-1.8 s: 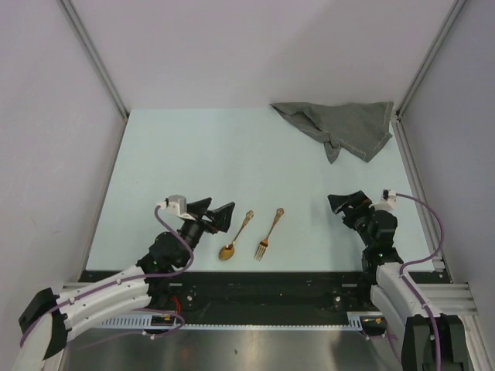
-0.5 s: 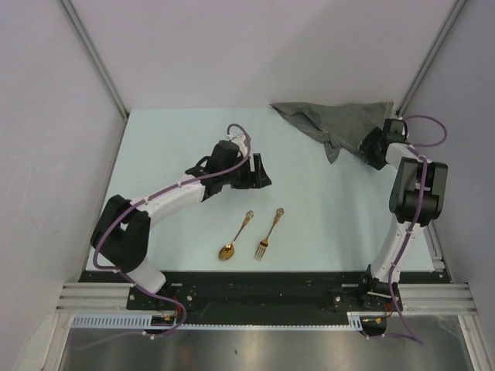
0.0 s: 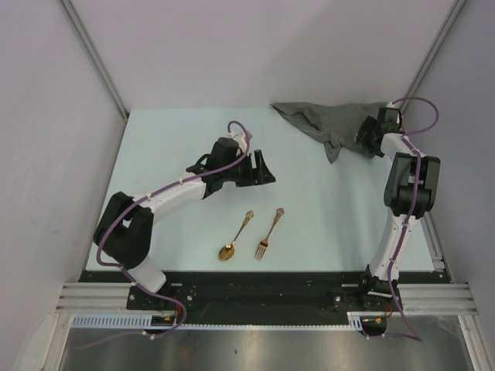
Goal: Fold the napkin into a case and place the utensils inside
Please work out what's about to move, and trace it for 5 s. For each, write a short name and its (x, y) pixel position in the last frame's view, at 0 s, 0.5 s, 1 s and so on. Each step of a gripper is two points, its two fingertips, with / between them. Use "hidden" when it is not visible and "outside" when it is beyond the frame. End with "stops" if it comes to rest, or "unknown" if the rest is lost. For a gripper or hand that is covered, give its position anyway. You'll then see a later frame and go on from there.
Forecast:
grey cloth napkin: (342, 127) (342, 127) (333, 149) (328, 165) (328, 167) (327, 165) (318, 156) (308, 147) (300, 158) (304, 169) (313, 161)
robot's left gripper: (259, 181)/(274, 179) (260, 181)/(275, 178) (251, 151)/(265, 143) (250, 152)/(263, 143) (252, 161)/(266, 156) (258, 161)/(269, 156) (265, 146)/(265, 146) (225, 45)/(225, 45) (231, 43)/(231, 43) (279, 84)/(279, 84) (284, 83)/(284, 83)
robot's right gripper: (356, 142)/(372, 151) (364, 146)/(368, 148) (346, 160)/(346, 160) (353, 197)/(353, 197) (351, 198)/(351, 198) (353, 196)/(353, 196) (363, 183)/(363, 183) (412, 142)/(412, 142) (412, 136)/(412, 136) (398, 153)/(398, 153) (396, 145)/(396, 145)

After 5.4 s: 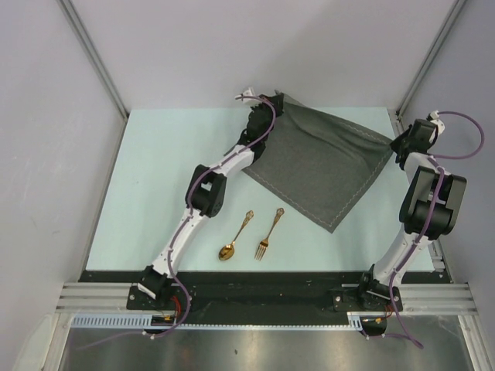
robot's left gripper: (280, 93)/(280, 93) (253, 100)/(268, 89) (276, 134)/(281, 130) (293, 176)/(294, 176) (287, 187)/(287, 187) (289, 195)/(289, 195) (288, 195)/(288, 195) (283, 173)/(285, 172) (282, 174)/(284, 173) (283, 169)/(287, 166) (281, 171)/(285, 169)
robot's right gripper: (397, 143)/(397, 143) (403, 127)/(416, 138) (341, 135)/(355, 143) (316, 138)/(320, 141) (311, 140)/(312, 140) (314, 130)/(315, 131) (330, 105)/(333, 111) (317, 148)/(326, 155) (328, 184)/(337, 191) (339, 212)/(349, 220) (329, 211)/(330, 212)

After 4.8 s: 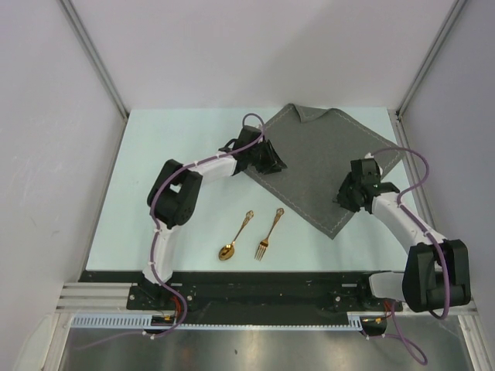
grey cloth napkin: (319, 163) (319, 163) (319, 163) (319, 163) (319, 163) (319, 163) (319, 170) (319, 180) stops
robot's left gripper: (282, 170)/(286, 167) (280, 172)/(284, 170) (274, 169)/(278, 166) (273, 167)/(277, 164) (273, 168)/(277, 166) (273, 168)/(277, 165) (271, 168)/(275, 165) (267, 167)/(270, 164) (261, 166)/(264, 164) (261, 170)/(264, 167) (261, 172)/(264, 169)
robot's right gripper: (334, 201)/(341, 205) (330, 219)/(330, 219) (327, 231)/(327, 231) (332, 241)/(333, 241) (332, 227)/(344, 233) (330, 230)/(339, 235) (335, 239)/(335, 239) (331, 248)/(340, 254) (325, 158)/(334, 164) (308, 136)/(309, 136) (304, 132)/(305, 132)

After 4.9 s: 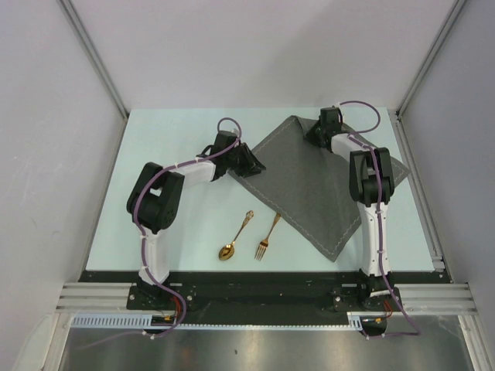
robot's left gripper: (261, 171)/(264, 168) (258, 178)/(262, 176) (249, 174)/(262, 165) (228, 181)/(243, 175) (233, 178)/(237, 176) (235, 176)/(235, 176) (236, 175)/(236, 175) (228, 179)/(237, 175) (225, 177)/(237, 171) stops
robot's right gripper: (305, 137)/(305, 137) (310, 108)/(311, 110) (350, 95)/(356, 102) (391, 159)/(405, 170) (401, 165)/(416, 175) (397, 171)/(409, 178) (402, 165)/(407, 169) (393, 152)/(407, 159) (344, 211)/(359, 218) (335, 249)/(347, 258) (335, 255)/(343, 262)

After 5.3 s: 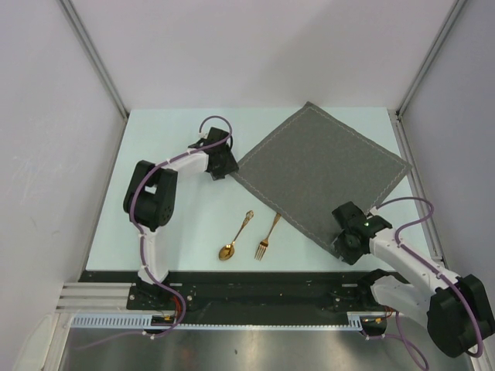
grey cloth napkin: (321, 177) (321, 177) (321, 177) (321, 176) (319, 171) (314, 172) (310, 171) (307, 161) (302, 161) (296, 171) (303, 169)
robot's left gripper: (225, 177)/(236, 171) (223, 178)/(238, 170) (224, 177)/(237, 171) (236, 172)/(236, 172) (233, 166)/(233, 166) (225, 155)/(225, 155) (219, 147)/(219, 147) (211, 117)/(211, 117) (193, 48)/(193, 48) (225, 66)/(225, 66) (256, 66)/(256, 66)
robot's right gripper: (335, 251)/(343, 259) (336, 251)/(342, 257) (337, 252)/(337, 252) (337, 250)/(337, 250) (340, 229)/(340, 229) (343, 234)/(343, 234) (344, 228)/(344, 228) (369, 186)/(369, 186) (420, 162)/(420, 162) (393, 150)/(393, 150) (418, 137)/(418, 137)

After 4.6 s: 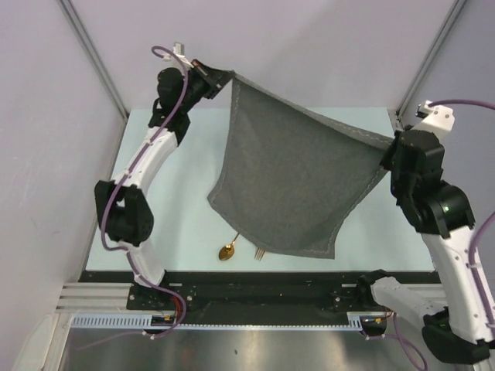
grey cloth napkin: (294, 175) (306, 166) (318, 158) (313, 173) (312, 175) (319, 159) (318, 163) (313, 173) stops
robot's left gripper: (234, 72)/(234, 72) (257, 68)/(257, 68) (258, 83)/(258, 83) (247, 126)/(247, 126) (251, 130)/(251, 130) (264, 88)/(264, 88) (264, 102)/(264, 102) (251, 137)/(251, 137) (245, 159)/(245, 159) (242, 164)/(242, 164) (242, 164)/(242, 164)
robot's right gripper: (398, 145)/(398, 145) (413, 137)/(413, 137) (402, 142)/(402, 142) (374, 193)/(374, 193) (379, 196)/(379, 196) (400, 143)/(400, 143) (388, 151)/(388, 151) (369, 201)/(369, 201) (366, 216)/(366, 216) (367, 220)/(367, 220) (365, 225)/(365, 225)

